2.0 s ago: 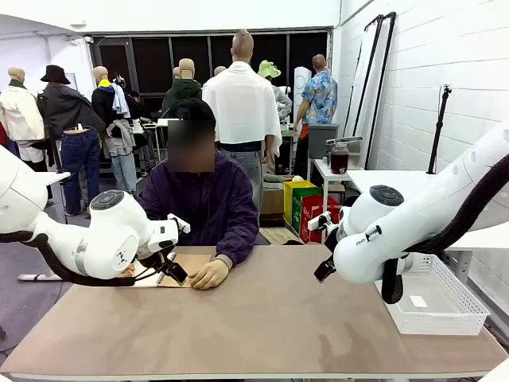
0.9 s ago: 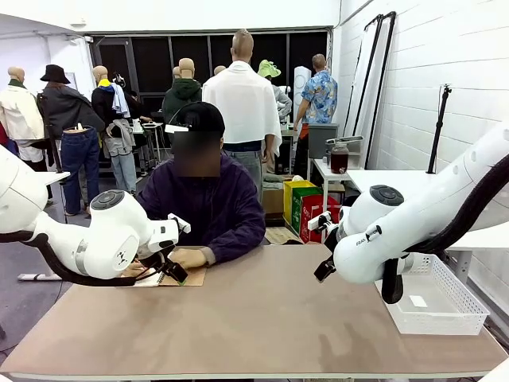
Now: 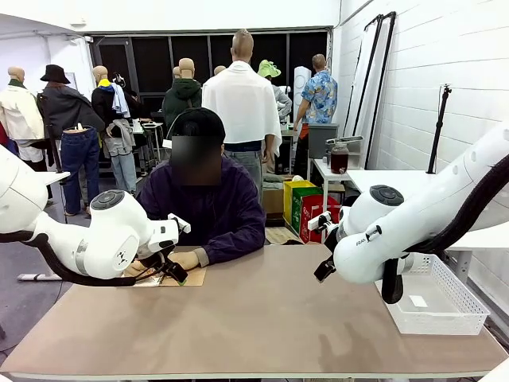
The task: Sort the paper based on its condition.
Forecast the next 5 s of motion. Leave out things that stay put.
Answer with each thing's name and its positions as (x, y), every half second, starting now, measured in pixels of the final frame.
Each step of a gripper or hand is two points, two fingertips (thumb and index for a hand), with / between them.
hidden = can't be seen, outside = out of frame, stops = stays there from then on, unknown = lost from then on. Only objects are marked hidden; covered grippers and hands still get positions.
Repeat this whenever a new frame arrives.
orange pencil: (138, 262) (138, 262) (138, 261) (138, 260) (138, 259) (138, 259) (130, 259) (131, 259) (130, 259) (128, 259) (118, 259)
left gripper: (182, 284)/(151, 268) (181, 277)/(149, 262) (176, 260)/(143, 246) (166, 245)/(135, 231) (160, 239)/(130, 224) stops
right gripper: (318, 280)/(342, 267) (316, 273)/(341, 260) (315, 256)/(340, 244) (320, 243)/(344, 230) (322, 230)/(347, 217) stops
hand on the left: (149, 272)/(147, 277) (149, 272)/(147, 277) (150, 272)/(148, 278) (150, 272)/(148, 278) (151, 271)/(150, 277) (150, 271)/(147, 278) (145, 271)/(142, 277) (144, 272)/(141, 277) (143, 272)/(140, 278) (140, 273)/(138, 278) (132, 273)/(130, 278)

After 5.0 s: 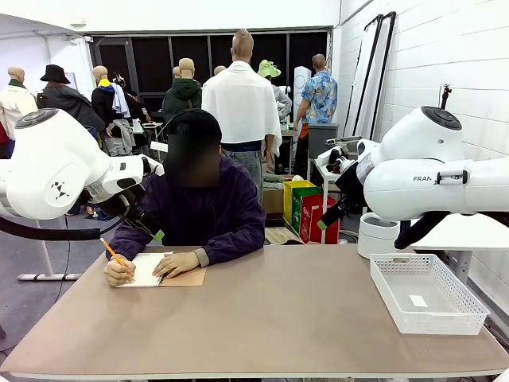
orange pencil: (118, 259) (121, 261) (120, 260) (117, 260) (114, 261) (111, 261) (111, 261) (111, 260) (109, 259) (118, 254) (184, 240)
hand on the left: (132, 273)/(130, 278) (135, 273)/(133, 279) (133, 273)/(131, 279) (130, 273)/(128, 279) (128, 274)/(125, 279) (125, 274)/(123, 279) (124, 274)/(121, 279) (123, 274)/(119, 279) (120, 274)/(115, 279) (121, 263)/(113, 268) (168, 243)/(163, 255)
hand on the right: (165, 255)/(153, 274) (165, 255)/(153, 274) (165, 255)/(153, 274) (165, 255)/(153, 274) (165, 255)/(153, 274) (165, 255)/(153, 274) (165, 255)/(153, 274) (165, 255)/(153, 274) (165, 255)/(153, 274) (165, 247)/(162, 259) (187, 235)/(188, 242)

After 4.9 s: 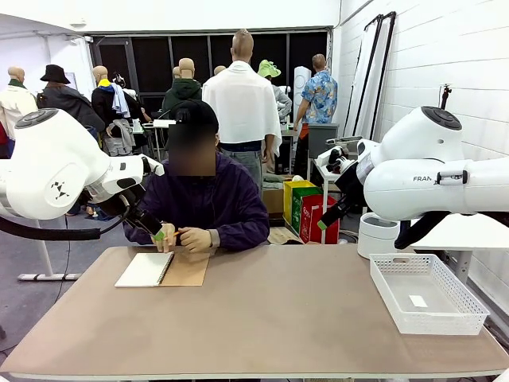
orange pencil: (175, 234) (220, 263) (224, 270) stops
white sheet of notebook paper: (146, 269) (146, 269) (146, 269) (146, 268) (146, 267) (146, 266) (151, 265) (155, 262) (159, 258) (163, 255) (175, 244)
hand on the left: (173, 238)/(168, 251) (151, 265)/(142, 271) (155, 278)/(143, 287) (154, 277)/(146, 279) (153, 276)/(147, 279) (153, 274)/(148, 279) (157, 273)/(153, 279) (166, 268)/(162, 275) (177, 262)/(172, 269) (188, 256)/(183, 263) (203, 240)/(199, 248)
hand on the right: (179, 230)/(180, 237) (218, 255)/(221, 259) (220, 266)/(227, 267) (220, 266)/(227, 267) (213, 264)/(222, 268) (202, 262)/(210, 270) (176, 262)/(173, 277) (173, 264)/(167, 278) (175, 266)/(169, 279) stops

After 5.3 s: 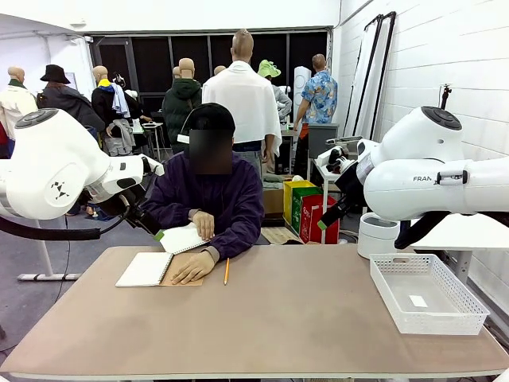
white sheet of notebook paper: (183, 238) (188, 225) (170, 229) (176, 234) (178, 233) (184, 227) (209, 225) (258, 232) (279, 240) stops
hand on the left: (212, 230)/(208, 239) (206, 208)/(203, 216) (168, 216)/(163, 224) (155, 230)/(151, 239) (162, 236)/(158, 243) (173, 230)/(172, 237) (177, 227)/(179, 234) (183, 233)/(183, 240) (187, 234)/(186, 241) stops
hand on the right: (177, 269)/(171, 280) (177, 263)/(172, 273) (181, 236)/(178, 240) (188, 239)/(184, 245) (191, 237)/(186, 242) (198, 231)/(192, 237) (219, 229)/(214, 237) (254, 230)/(251, 243) (269, 235)/(268, 249) stops

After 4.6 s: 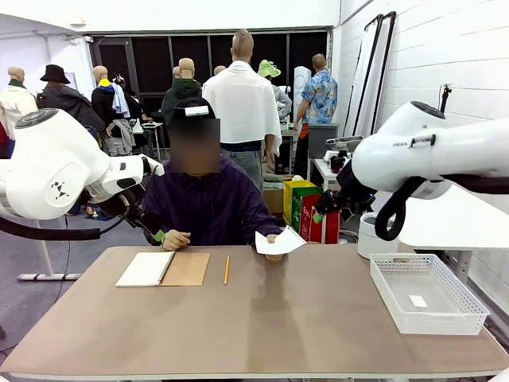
orange pencil: (227, 271) (227, 271) (227, 271) (227, 271) (227, 271) (227, 271) (227, 271) (227, 271) (225, 270) (222, 269) (206, 257)
white sheet of notebook paper: (280, 241) (279, 241) (278, 242) (278, 241) (279, 241) (280, 242) (280, 242) (280, 242) (295, 242) (320, 242) (350, 243)
right gripper: (316, 221)/(344, 219) (311, 222)/(340, 225) (307, 223)/(336, 231) (302, 227)/(329, 241) (294, 229)/(319, 248) (289, 230)/(311, 251) (289, 235)/(304, 250) (292, 240)/(298, 246) (307, 238)/(309, 240) (330, 233)/(333, 235) (357, 230)/(361, 232)
hand on the right: (270, 236)/(269, 251) (269, 237)/(268, 251) (268, 238)/(267, 251) (268, 238)/(266, 250) (268, 238)/(267, 250) (269, 238)/(268, 250) (270, 239)/(268, 251) (269, 239)/(268, 252) (256, 244)/(256, 256) (235, 252)/(237, 261) (207, 248)/(209, 254)

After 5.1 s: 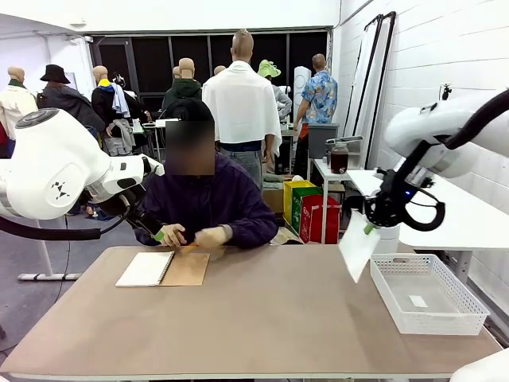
orange pencil: (193, 246) (142, 244) (137, 260) (137, 259) (138, 259) (138, 258) (136, 258) (134, 259) (134, 257) stops
white sheet of notebook paper: (359, 245) (373, 248) (372, 249) (384, 258) (395, 267) (404, 275) (406, 285) (410, 292) (413, 297) stops
right gripper: (366, 232)/(369, 233) (377, 237)/(380, 238) (378, 238)/(381, 239) (389, 247)/(392, 248) (400, 256)/(403, 257) (409, 265)/(412, 266) (411, 277)/(414, 277) (414, 285)/(419, 286) (412, 284)/(437, 288) (409, 281)/(440, 285) (409, 280)/(440, 284)
hand on the left: (184, 230)/(184, 242) (145, 248)/(142, 256) (151, 271)/(150, 278) (151, 271)/(149, 277) (150, 271)/(148, 277) (150, 271)/(148, 277) (148, 271)/(146, 277) (147, 271)/(145, 277) (145, 270)/(143, 276) (144, 269)/(141, 276) (141, 270)/(139, 276)
hand on the right: (196, 236)/(196, 244) (169, 248)/(165, 263) (166, 256)/(157, 276) stops

